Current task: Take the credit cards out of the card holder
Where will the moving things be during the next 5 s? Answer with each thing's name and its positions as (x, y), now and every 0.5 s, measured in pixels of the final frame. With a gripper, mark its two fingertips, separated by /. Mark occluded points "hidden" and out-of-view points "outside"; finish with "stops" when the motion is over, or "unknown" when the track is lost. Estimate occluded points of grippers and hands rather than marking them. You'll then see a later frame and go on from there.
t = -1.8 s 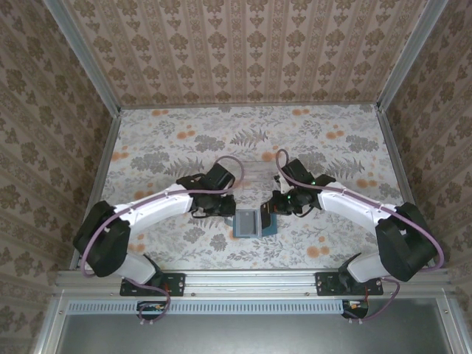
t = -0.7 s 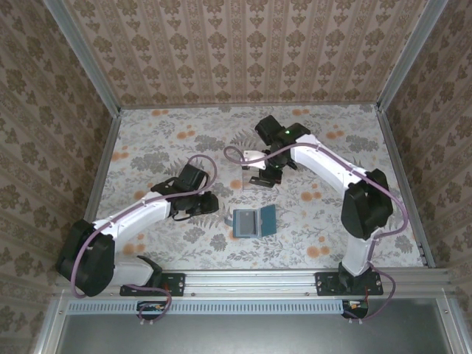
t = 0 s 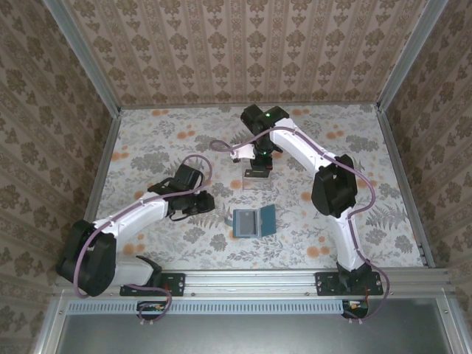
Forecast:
robot's left gripper: (207, 207)/(212, 206) (206, 207)/(211, 205) (205, 206)/(210, 205) (205, 206)/(210, 205) (213, 204)/(218, 203) (229, 204)/(234, 204) (236, 214)/(239, 214) (231, 218)/(234, 218) (227, 222)/(229, 221) stops
robot's right gripper: (257, 169)/(257, 169) (258, 176)/(258, 176) (256, 177)/(256, 176) (255, 171)/(255, 168) (255, 166)/(255, 163) (260, 176)/(264, 173) (259, 195)/(262, 195) (253, 202)/(256, 203) (244, 214)/(247, 215) (237, 222)/(243, 223) (243, 221)/(256, 221)

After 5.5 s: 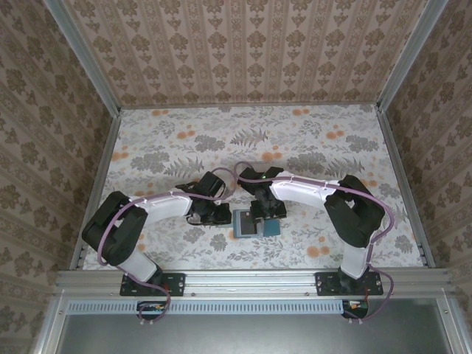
robot's left gripper: (227, 222)/(229, 222) (226, 222)/(228, 222) (231, 215)/(234, 215) (240, 215)/(241, 215) (239, 220)/(240, 220) stops
robot's right gripper: (260, 220)/(276, 217) (266, 223)/(282, 219) (264, 218)/(280, 215) (257, 214)/(268, 215) (250, 216)/(254, 217) (250, 220)/(255, 221) (252, 219)/(258, 220) (254, 217)/(260, 218) (255, 219)/(261, 221) (254, 219)/(256, 219) (260, 217)/(261, 217)

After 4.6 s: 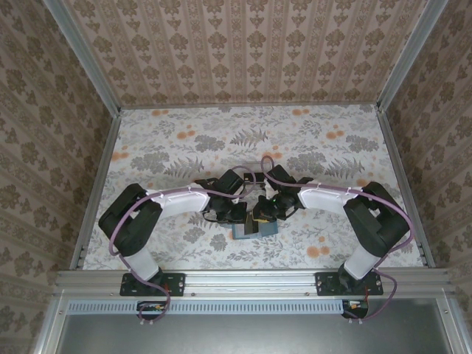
second black credit card: (251, 222) (258, 221) (261, 222) (262, 208) (261, 192) (259, 176) stops
robot's left gripper: (242, 222)/(243, 222) (240, 222)/(241, 222) (237, 220)/(240, 220) (222, 211)/(225, 211) (208, 214)/(211, 213) (207, 216)/(210, 215) (206, 215)/(210, 214) (204, 216)/(208, 214) (204, 216)/(207, 215) (226, 214)/(229, 214) (232, 222)/(234, 222)
robot's right gripper: (254, 219)/(256, 219) (263, 217)/(263, 217) (265, 218)/(265, 218) (265, 206)/(265, 206) (262, 184)/(262, 184) (259, 173)/(259, 173) (255, 171)/(255, 171) (257, 177)/(257, 177) (256, 168)/(256, 164) (258, 165)/(262, 159) (259, 181)/(264, 181)

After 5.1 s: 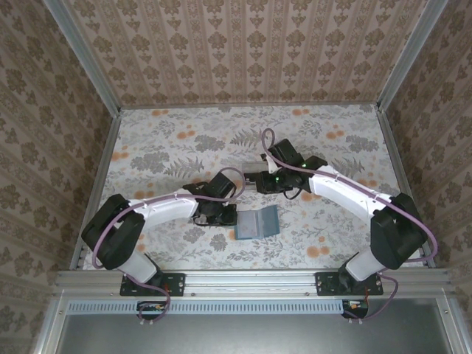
robot's left gripper: (232, 222)/(234, 222) (229, 226)/(230, 225) (229, 226)/(230, 226) (229, 226)/(230, 226) (228, 226)/(230, 225) (228, 226)/(230, 225) (228, 225)/(229, 225) (237, 218)/(239, 218) (241, 221)/(242, 221) stops
robot's right gripper: (259, 187)/(263, 187) (249, 207)/(253, 208) (240, 221)/(245, 222) (240, 222)/(250, 223) (253, 223)/(266, 221) (262, 220)/(265, 220) (266, 222)/(277, 219) (269, 219)/(278, 217) (261, 219)/(266, 219) (253, 219)/(256, 220) (251, 220)/(257, 221)

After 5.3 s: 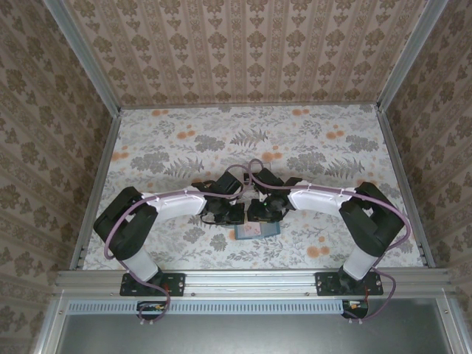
pale pink credit card: (251, 224) (252, 224) (252, 224) (252, 224) (260, 223) (264, 223) (263, 223) (263, 223) (264, 210) (264, 186) (261, 169)
robot's left gripper: (241, 222)/(241, 222) (243, 222)/(243, 222) (244, 223)/(244, 223) (244, 223)/(244, 223) (243, 223)/(244, 223) (242, 223)/(243, 223) (242, 223)/(243, 223) (238, 220)/(240, 220) (226, 216)/(228, 215) (215, 214)/(217, 213) (209, 216)/(211, 216)
robot's right gripper: (251, 219)/(258, 220) (256, 218)/(262, 219) (256, 222)/(260, 223) (257, 220)/(258, 221) (265, 219)/(266, 219) (270, 218)/(270, 218) (265, 218)/(268, 218) (265, 219)/(266, 219) (266, 207)/(266, 207) (264, 182)/(264, 182) (260, 163)/(260, 163)

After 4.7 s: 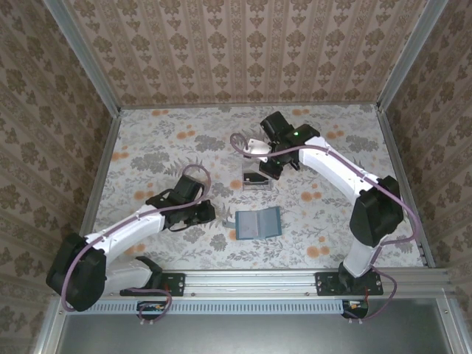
pale pink credit card: (264, 176) (259, 167) (257, 167) (257, 169) stops
robot's left gripper: (211, 215)/(213, 215) (208, 216)/(210, 215) (206, 215)/(208, 214) (205, 216)/(206, 216) (204, 217)/(206, 216) (204, 217)/(206, 217) (221, 212)/(222, 212) (233, 218)/(233, 218) (231, 221)/(231, 221) (230, 223)/(230, 223) (229, 225)/(229, 225)
robot's right gripper: (263, 169)/(263, 169) (257, 162)/(257, 162) (257, 163)/(257, 163) (259, 171)/(259, 171) (258, 172)/(257, 169) (257, 162)/(257, 158) (260, 161)/(262, 157) (259, 153)/(263, 152) (257, 162)/(260, 161) stops

